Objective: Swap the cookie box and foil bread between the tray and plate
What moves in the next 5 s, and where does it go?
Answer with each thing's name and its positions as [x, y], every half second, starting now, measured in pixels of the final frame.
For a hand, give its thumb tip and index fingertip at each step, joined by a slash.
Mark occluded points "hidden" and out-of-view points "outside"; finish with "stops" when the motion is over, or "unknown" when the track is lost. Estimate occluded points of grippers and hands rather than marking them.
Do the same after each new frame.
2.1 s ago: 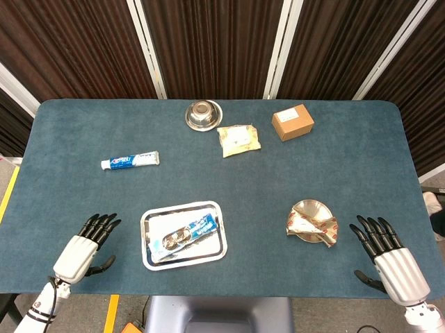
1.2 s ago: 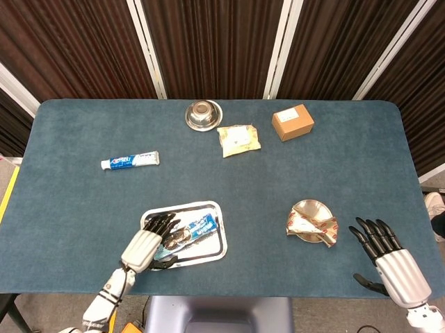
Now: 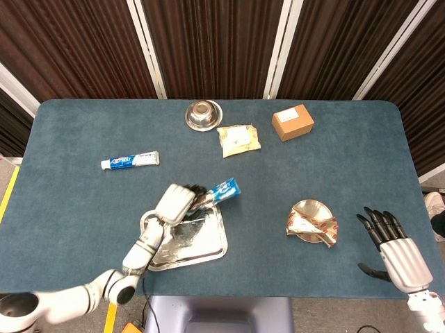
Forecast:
blue cookie box: [208, 198] [234, 183] [238, 185] [226, 177] stops
gold foil-wrapped bread: [312, 227] [312, 227] [312, 227] [312, 227] [312, 227] [312, 227] [308, 227] [285, 233] [264, 249] stops
left robot hand: [197, 207]/[207, 192] [226, 195]/[237, 175] [229, 198]/[246, 166] [230, 197]/[244, 162] [213, 217]/[226, 178] [156, 224]/[166, 187] [136, 223]/[144, 187] [131, 219]/[136, 183] [125, 216]/[129, 181] [120, 215]/[122, 179] [107, 212]/[108, 176]
right robot hand: [359, 264]/[357, 215] [363, 257]/[363, 207] [358, 265]/[355, 215] [359, 262]/[357, 213] [344, 254]/[340, 207] [326, 242]/[323, 209] [320, 239]/[315, 215] [299, 246]/[290, 220] [274, 253]/[255, 212] [287, 229]/[272, 184] [247, 199]/[227, 162]

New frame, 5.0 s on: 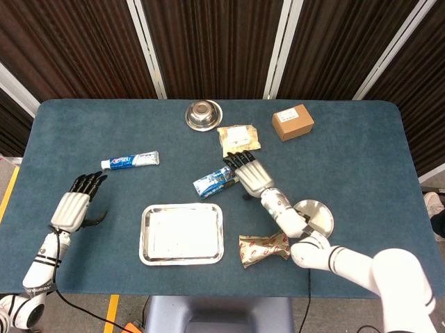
blue cookie box: [224, 177] [226, 174] [235, 171] [275, 186] [319, 213] stops
gold foil-wrapped bread: [264, 248] [264, 248] [264, 248] [264, 248] [264, 248] [264, 248] [264, 248] [264, 248] [264, 248] [265, 247] [253, 239]
left robot hand: [106, 212]/[107, 176] [101, 209]/[101, 174] [101, 211]/[103, 176] [111, 218]/[115, 184] [118, 228]/[125, 194] [124, 234]/[132, 199] [159, 257]/[173, 220] [223, 273]/[244, 234] [257, 276]/[281, 243] [252, 265]/[275, 237] [233, 254]/[253, 231]
right robot hand: [244, 197]/[224, 160] [229, 187]/[215, 157] [235, 179]/[228, 159] [275, 195]/[269, 174] [320, 224]/[312, 202] [317, 229]/[306, 191] [332, 235]/[329, 188] [353, 241]/[359, 191] [361, 239]/[371, 187] [362, 240]/[372, 187] [357, 244]/[363, 192]

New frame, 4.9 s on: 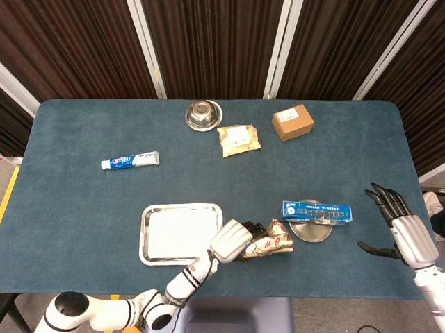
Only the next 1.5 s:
gold foil-wrapped bread: [268, 242] [195, 227] [186, 232] [186, 232]
left robot hand: [247, 257]/[268, 234] [177, 245]/[194, 219] [168, 244]/[177, 208] [133, 245]/[139, 205]
right robot hand: [358, 243]/[365, 191] [352, 248]/[355, 197] [348, 253]/[348, 202] [354, 256]/[351, 207]

